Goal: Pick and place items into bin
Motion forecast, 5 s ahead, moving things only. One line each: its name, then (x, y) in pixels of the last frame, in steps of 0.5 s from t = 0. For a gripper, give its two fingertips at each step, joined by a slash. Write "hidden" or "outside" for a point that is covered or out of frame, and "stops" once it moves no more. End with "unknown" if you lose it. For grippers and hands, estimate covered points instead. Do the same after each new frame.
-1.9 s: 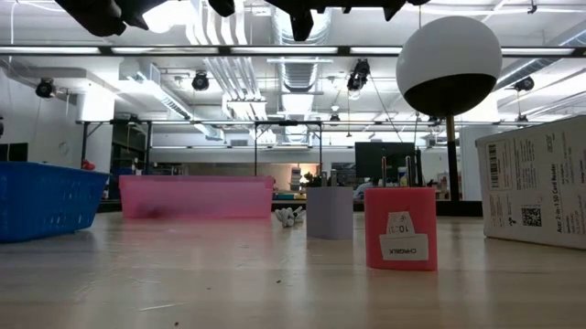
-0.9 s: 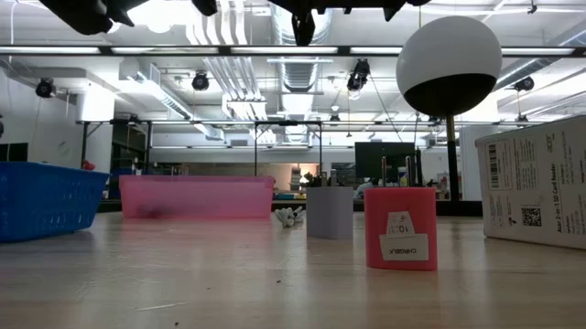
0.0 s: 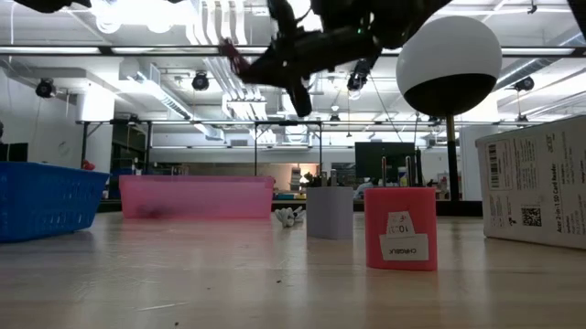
red coiled cable: (234, 58) (226, 116) (233, 133) (239, 150) (251, 208) stops
white coiled cable: (289, 217) (289, 217) (289, 217) (289, 217) (289, 217) (289, 217) (289, 217) (289, 217) (289, 216) (284, 211) (267, 183)
robot's right gripper: (239, 78)/(239, 78) (225, 129)/(225, 129) (244, 160)/(245, 160) (248, 165)/(248, 165) (241, 159)/(249, 166) (230, 96)/(227, 110) (284, 169)/(267, 167) (286, 191)/(269, 187) (293, 224)/(274, 219) (288, 224)/(284, 224) (252, 183)/(252, 183)

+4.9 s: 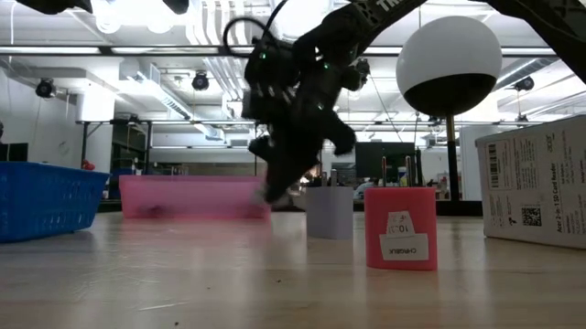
white coiled cable: (276, 195) (233, 137) (233, 135) (237, 164) (229, 202) stops
robot's right gripper: (267, 200)/(267, 200) (210, 124)/(210, 124) (224, 126)/(225, 126) (226, 126)/(228, 127) (223, 126)/(232, 129) (222, 101)/(228, 112) (262, 0)/(263, 29) outside/(354, 4) (475, 2)/(490, 26) (511, 57)/(540, 74) (517, 138)/(546, 143)

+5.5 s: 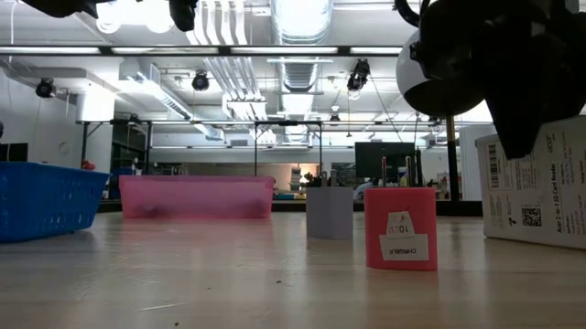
white Acer card reader box: (538, 184) (538, 181) (557, 109) hidden hidden hidden hidden hidden hidden hidden hidden
robot's right gripper: (522, 160)/(546, 163) (557, 158)/(561, 159) outside outside outside outside outside outside (557, 117)/(572, 114) outside outside

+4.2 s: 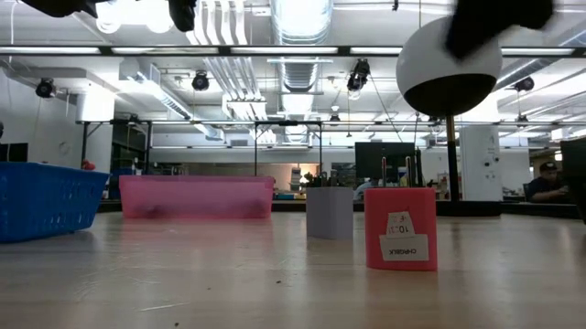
robot's right gripper: (448, 57)/(457, 66) outside outside outside outside outside outside outside outside outside outside

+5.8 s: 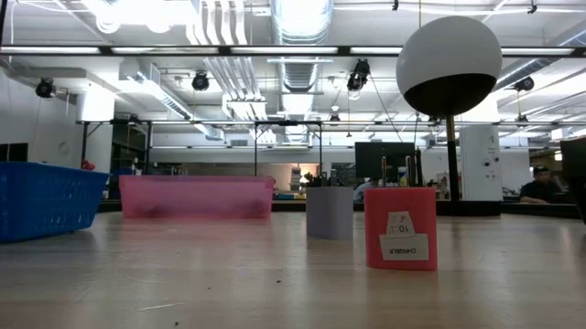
flat white cardboard box: hidden hidden (483, 59) (571, 64) (576, 85) (581, 102) (584, 106) (584, 113) hidden hidden hidden
robot's right gripper: outside outside (518, 19)/(518, 22) outside outside outside outside outside outside (568, 11)/(571, 28) outside

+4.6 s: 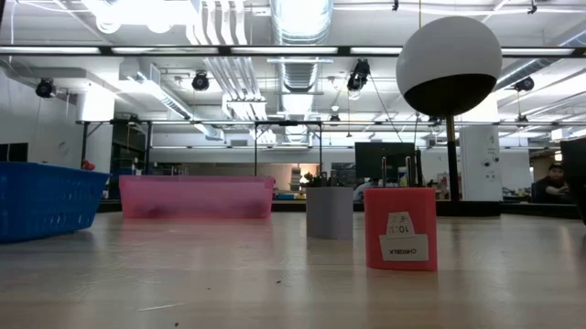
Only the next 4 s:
pale lavender wall charger: (330, 211) (330, 211) (330, 211) (330, 211) (330, 211) (330, 211) (327, 195) (284, 121) (137, 90)
robot's left gripper: outside (291, 6)/outside (314, 123)/(340, 101) (314, 182)/(343, 187) (318, 198)/(347, 205) (322, 201)/(341, 206) (324, 201)/(338, 202) (290, 122)/(297, 111) (148, 91)/(140, 80)
robot's right gripper: outside/(539, 4) outside outside outside outside stops

